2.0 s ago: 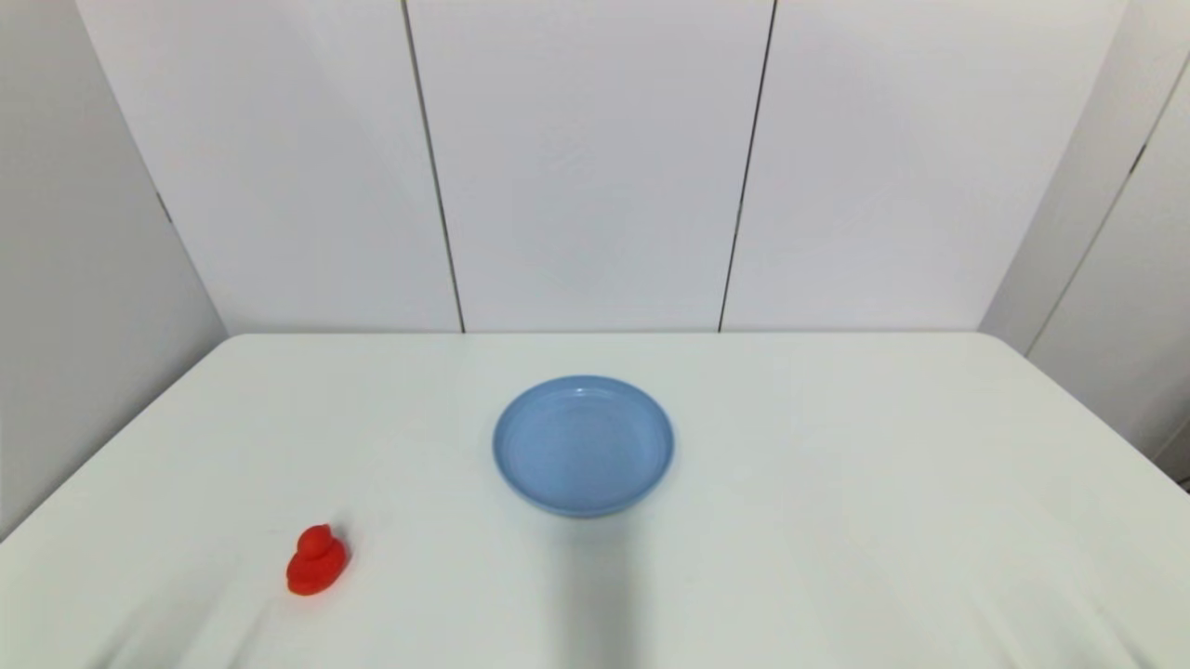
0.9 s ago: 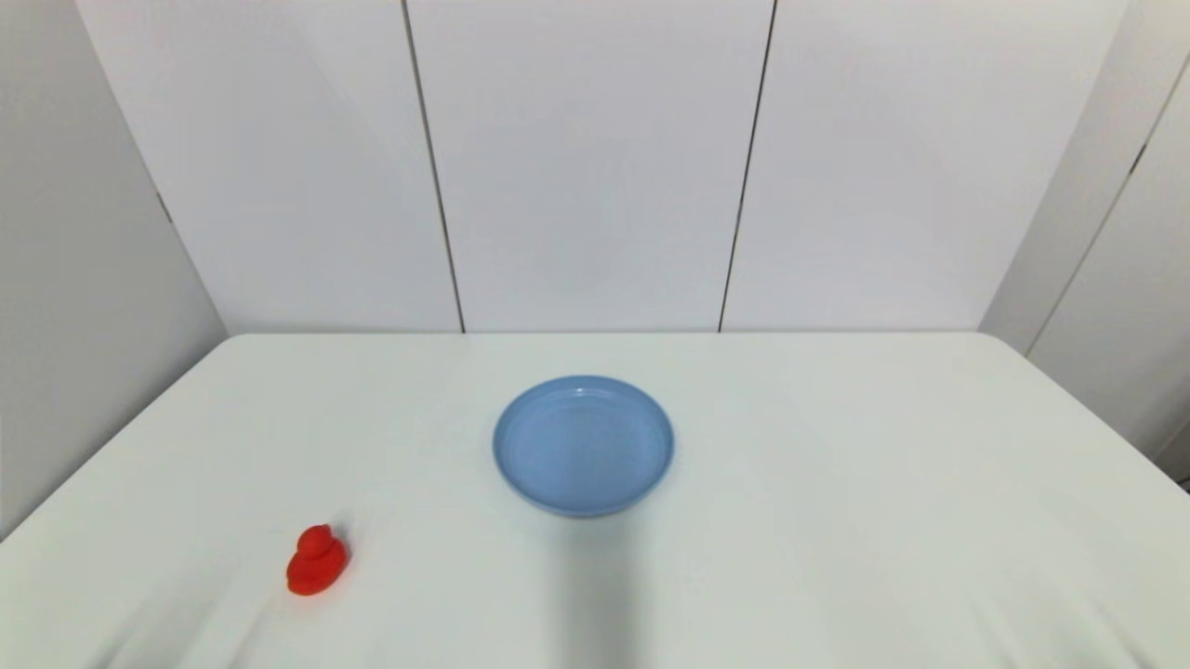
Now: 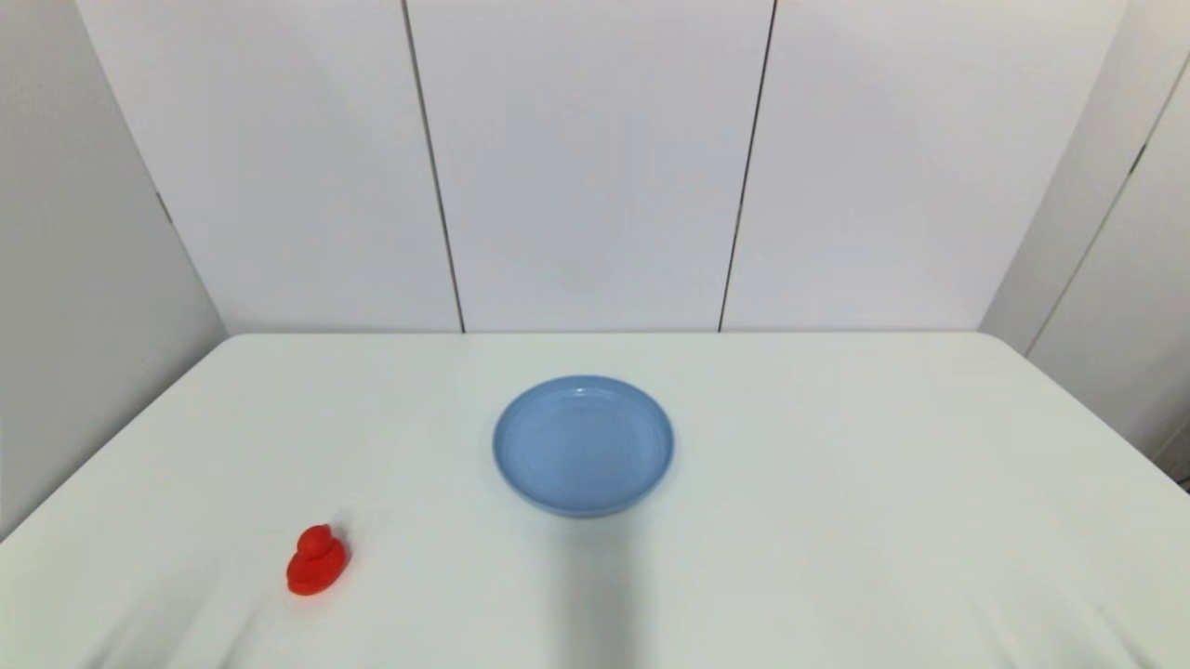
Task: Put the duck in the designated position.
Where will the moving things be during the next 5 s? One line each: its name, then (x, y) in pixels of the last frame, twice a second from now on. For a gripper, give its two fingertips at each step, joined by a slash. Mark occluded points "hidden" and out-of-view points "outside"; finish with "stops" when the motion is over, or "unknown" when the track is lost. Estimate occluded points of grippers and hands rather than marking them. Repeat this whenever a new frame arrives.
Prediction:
robot's left gripper: outside outside (63, 518)/(179, 571) (203, 499)/(292, 529) (223, 517)/(318, 539) (249, 525)/(341, 555) (247, 526)/(338, 565) (268, 530)/(365, 560) (245, 538)/(349, 566) (245, 537)/(356, 551) (246, 546)/(363, 544)

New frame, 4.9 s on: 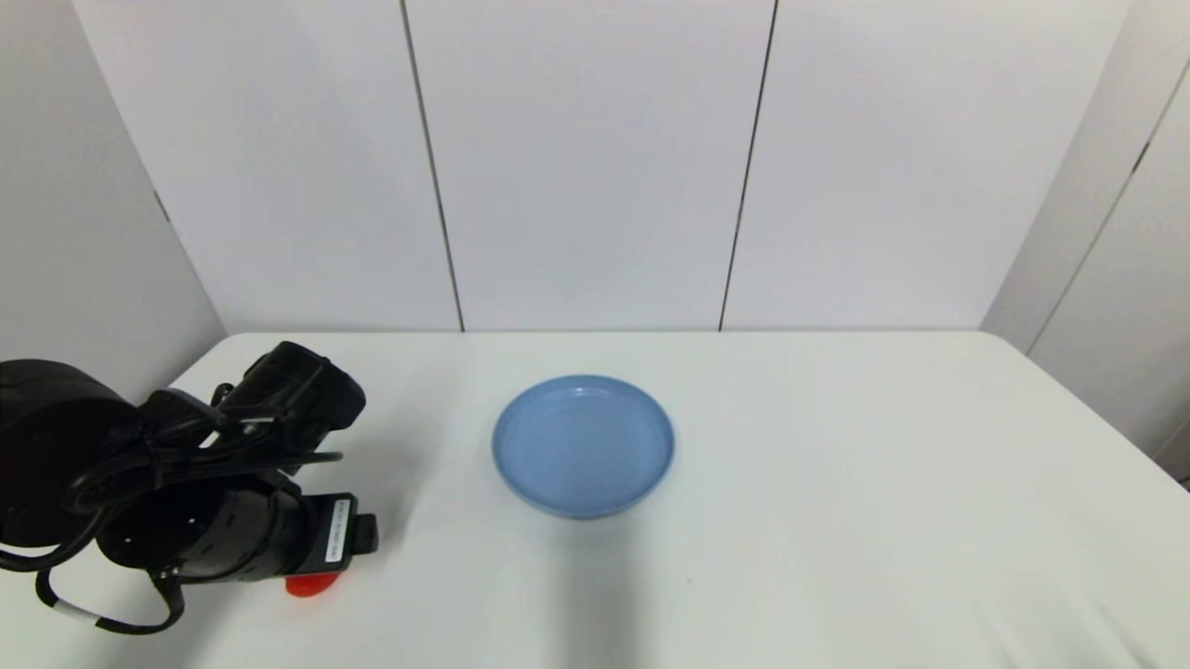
robot's left gripper: (247, 544)/(364, 541) (242, 560)/(360, 558) (249, 557)/(365, 552) (250, 563)/(365, 556) (250, 565)/(364, 557) (255, 562)/(368, 554) (256, 564)/(369, 557) (256, 564)/(369, 557) (286, 562)/(341, 558) (293, 557)/(338, 555) (338, 464)/(376, 461)

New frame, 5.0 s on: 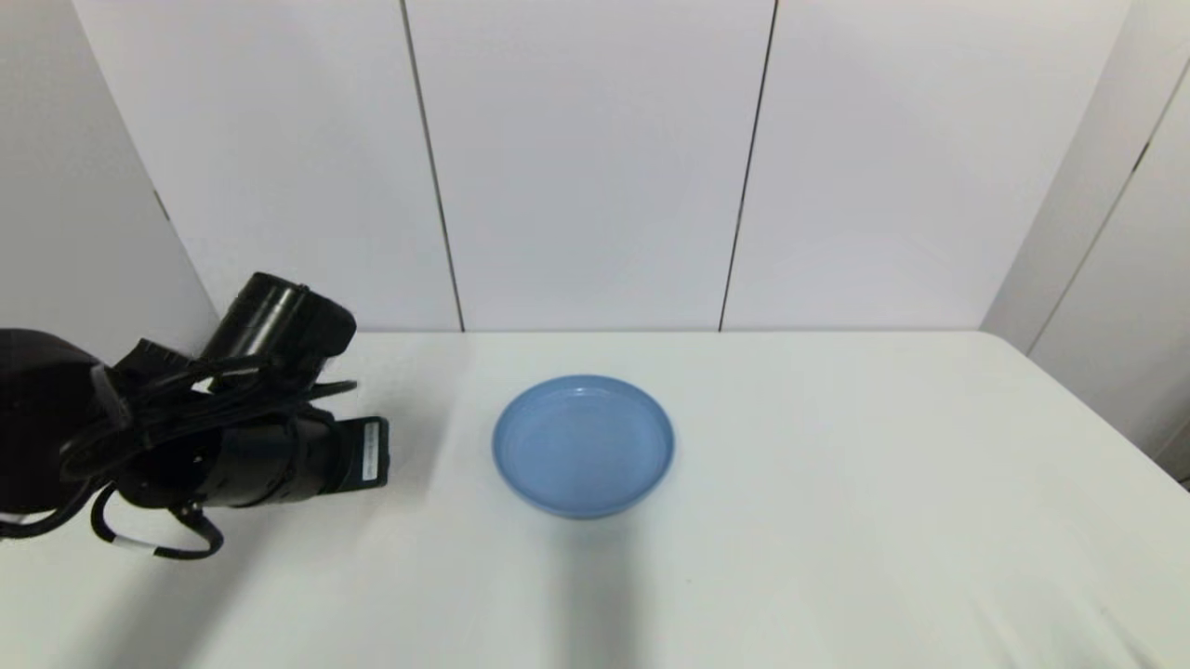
robot's left gripper: (338, 464)/(376, 461) (405, 406)/(435, 406) (409, 418)/(436, 417) (408, 420)/(434, 420) (407, 423)/(440, 422) (389, 417)/(453, 416) (307, 381)/(396, 389) (99, 363)/(232, 377) outside/(98, 487) outside/(25, 575) outside/(40, 665)

